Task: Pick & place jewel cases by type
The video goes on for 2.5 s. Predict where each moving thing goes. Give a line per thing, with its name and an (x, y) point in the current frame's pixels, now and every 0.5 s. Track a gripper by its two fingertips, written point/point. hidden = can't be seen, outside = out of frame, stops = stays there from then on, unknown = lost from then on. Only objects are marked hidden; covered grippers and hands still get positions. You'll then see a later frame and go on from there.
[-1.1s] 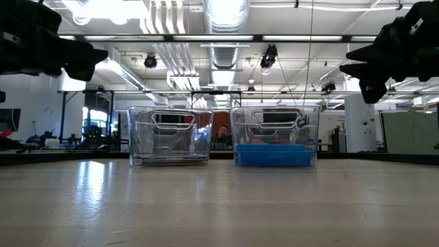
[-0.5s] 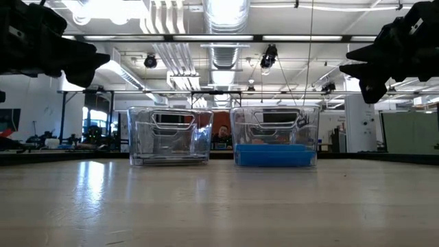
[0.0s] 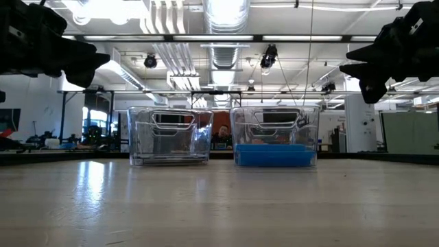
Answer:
robot's right gripper: (345, 58)/(340, 68) (349, 55)/(343, 61) (355, 52)/(347, 59) stops

